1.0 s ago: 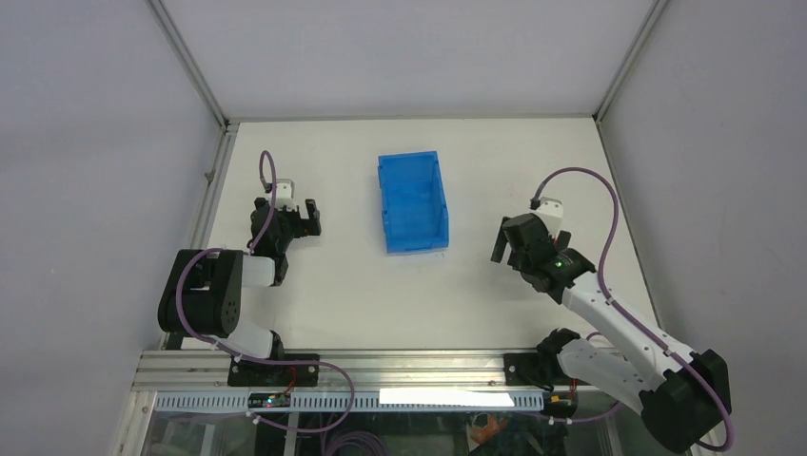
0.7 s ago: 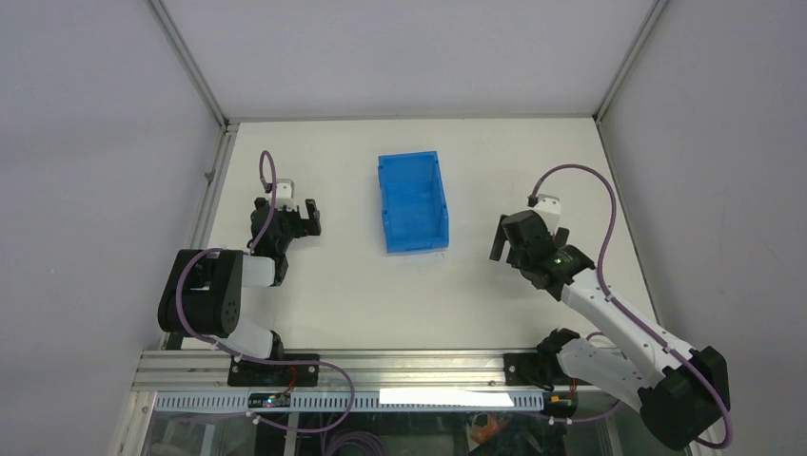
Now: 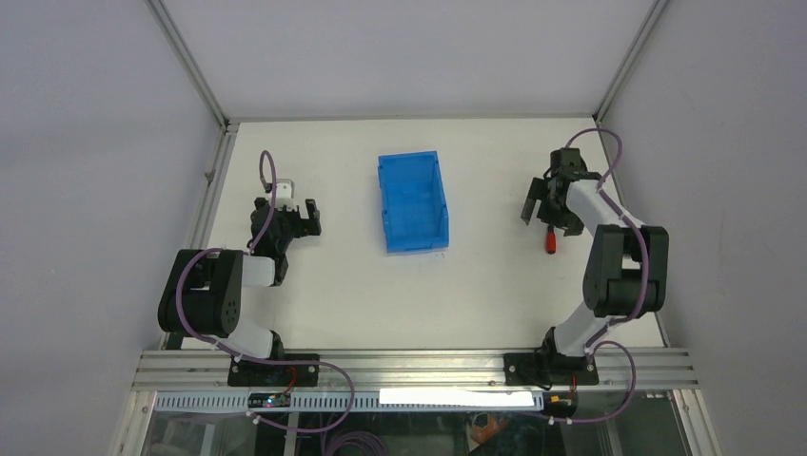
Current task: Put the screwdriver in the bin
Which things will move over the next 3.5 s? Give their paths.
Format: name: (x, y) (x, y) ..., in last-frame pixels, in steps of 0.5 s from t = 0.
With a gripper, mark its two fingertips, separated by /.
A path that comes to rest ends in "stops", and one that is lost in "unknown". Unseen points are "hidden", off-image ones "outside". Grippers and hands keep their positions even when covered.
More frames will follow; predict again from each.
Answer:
red-handled screwdriver: (550, 228) (552, 220) (538, 184) (455, 162) (408, 188) (407, 211) stops
right gripper: (525, 222)/(569, 234) (546, 219)/(556, 223) (531, 192)/(543, 195) (452, 178)/(464, 178) (406, 198)/(417, 195) (404, 210)/(421, 206) (402, 188)/(447, 185) (509, 176)/(555, 186)

